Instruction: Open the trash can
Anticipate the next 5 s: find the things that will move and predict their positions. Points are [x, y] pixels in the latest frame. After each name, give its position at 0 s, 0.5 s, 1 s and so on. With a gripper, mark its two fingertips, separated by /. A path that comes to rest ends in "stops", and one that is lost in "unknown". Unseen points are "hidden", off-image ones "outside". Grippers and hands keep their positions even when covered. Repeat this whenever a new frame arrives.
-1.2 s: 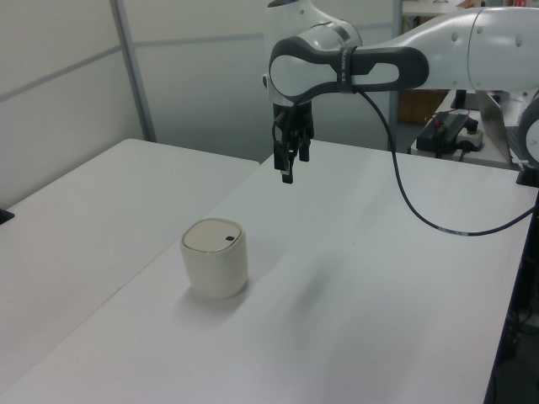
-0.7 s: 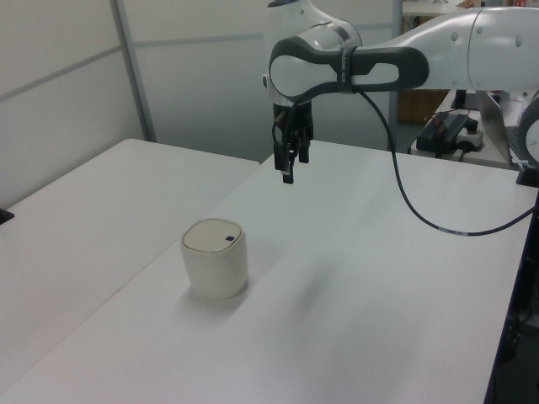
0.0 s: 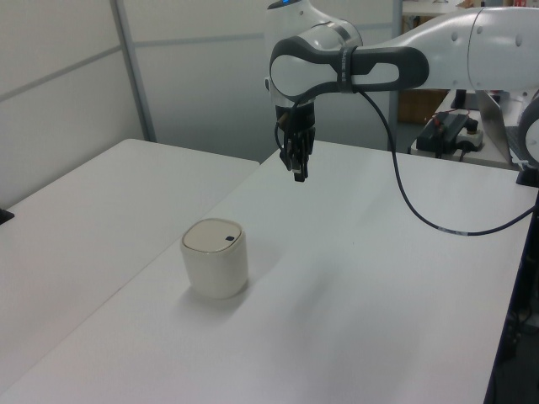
cream trash can lid: [212, 235] [212, 235] [212, 235] [212, 235] [212, 235] [206, 228] [191, 213] stops
gripper: [304, 177]/[300, 182] [299, 182]/[299, 182] [258, 196]/[258, 196] [225, 224]/[225, 224] [222, 235]/[221, 235] [229, 215]/[229, 215] [264, 171]/[258, 178] [309, 148]/[293, 165] stops

